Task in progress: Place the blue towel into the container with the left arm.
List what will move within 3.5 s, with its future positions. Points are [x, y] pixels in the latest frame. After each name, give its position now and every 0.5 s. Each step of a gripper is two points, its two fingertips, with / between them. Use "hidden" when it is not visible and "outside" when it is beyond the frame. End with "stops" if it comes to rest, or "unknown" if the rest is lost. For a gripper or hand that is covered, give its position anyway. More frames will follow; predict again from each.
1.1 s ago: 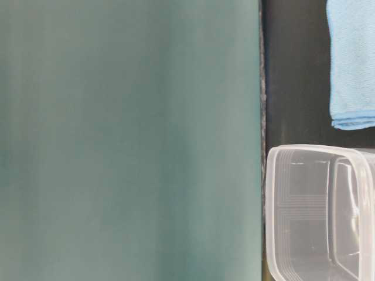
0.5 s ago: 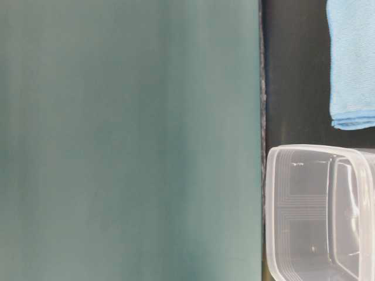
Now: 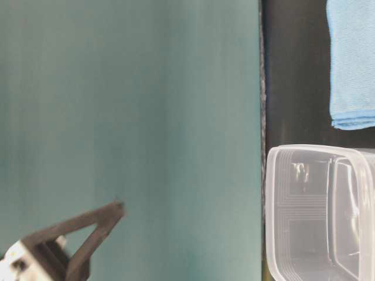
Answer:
blue towel: [354, 62] [354, 62] [355, 62] [340, 64] [267, 71] [205, 101] [199, 211] [214, 218]
black robot gripper: [124, 210]/[121, 203] [208, 118]/[206, 112] [336, 37]/[334, 32] [355, 46]/[355, 40] [260, 63]/[259, 58] [181, 105]/[179, 99] [176, 230]/[173, 224] [193, 241]/[189, 235]

